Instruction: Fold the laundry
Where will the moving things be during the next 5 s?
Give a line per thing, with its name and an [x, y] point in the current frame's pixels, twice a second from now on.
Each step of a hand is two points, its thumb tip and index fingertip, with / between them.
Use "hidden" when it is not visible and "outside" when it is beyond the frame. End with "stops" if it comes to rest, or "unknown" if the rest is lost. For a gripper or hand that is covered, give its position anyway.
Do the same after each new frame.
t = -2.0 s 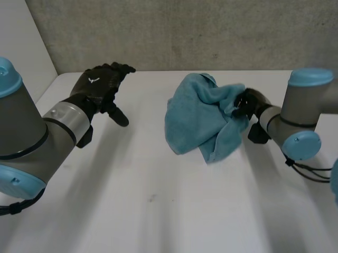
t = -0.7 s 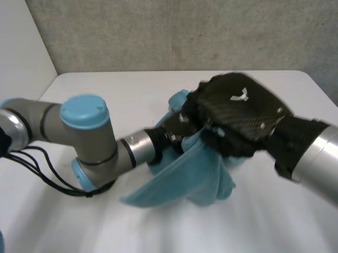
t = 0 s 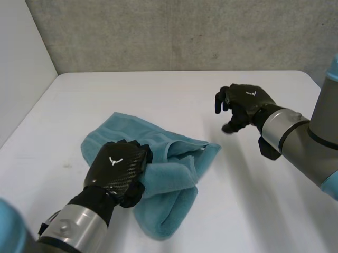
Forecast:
teal towel: [152, 167] [155, 167] [154, 168] [124, 137] [95, 105] [113, 148] [113, 147] [163, 121] [200, 166] [155, 49] [181, 155]
left robot hand: [142, 189]/[150, 161] [120, 152]/[124, 125] [117, 152]/[119, 126] [95, 99]/[95, 72] [72, 45]/[70, 18] [108, 99]/[110, 75] [109, 96]/[111, 71] [110, 95]/[110, 72] [137, 157]/[139, 136] [101, 11]/[99, 0] [166, 208]/[174, 161]
right robot hand: [224, 130]/[218, 111] [211, 187]/[203, 151] [176, 179]/[173, 147] [186, 147]/[182, 116] [196, 114]/[192, 86] [161, 192]/[158, 157] [136, 176]/[138, 153] [199, 109]/[197, 95] [220, 148]/[208, 137] [237, 8]/[231, 0] [237, 136]/[227, 120]

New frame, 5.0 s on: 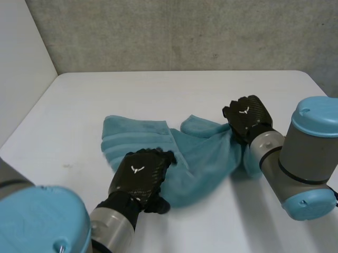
teal towel: [181, 155] [182, 164] [183, 165] [184, 166] [184, 165] [178, 167] [153, 80] [141, 31] [157, 75] [172, 119] [180, 136]
left robot hand: [166, 208]/[174, 161] [158, 158]/[179, 122] [163, 165]/[183, 145] [168, 174]/[189, 158] [168, 162]/[181, 151] [114, 182]/[125, 167] outside outside outside [94, 171]/[104, 133] [91, 166]/[100, 130]
right robot hand: [237, 136]/[227, 120] [233, 143]/[222, 130] [232, 145]/[221, 132] [232, 145]/[221, 132] [234, 142]/[224, 129] [242, 174]/[231, 164] outside outside outside [255, 138]/[248, 129] [260, 135]/[255, 127]

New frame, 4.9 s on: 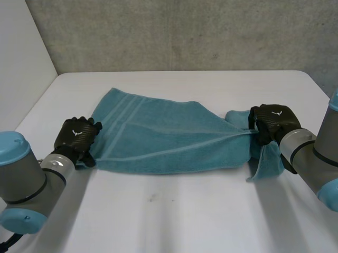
teal towel: [178, 136] [185, 134] [186, 132] [182, 136] [182, 133] [164, 118] [174, 100] [166, 72] [182, 122] [175, 123] [172, 131]
left robot hand: [92, 164]/[100, 128] [86, 172]/[96, 137] [88, 155]/[93, 140] [75, 147]/[79, 134] [56, 128]/[59, 115] [31, 81]/[33, 67] [55, 65]/[60, 49] [54, 75]/[56, 59] [64, 127]/[68, 112] [40, 120]/[44, 105] [27, 120]/[33, 105]
right robot hand: [258, 137]/[252, 129] [271, 131]/[265, 122] [273, 130]/[266, 122] [284, 148]/[278, 138] [312, 135]/[307, 124] outside [307, 59]/[301, 46] [294, 74]/[288, 62] [283, 146]/[278, 136] [313, 131]/[311, 120] [334, 124]/[331, 112]

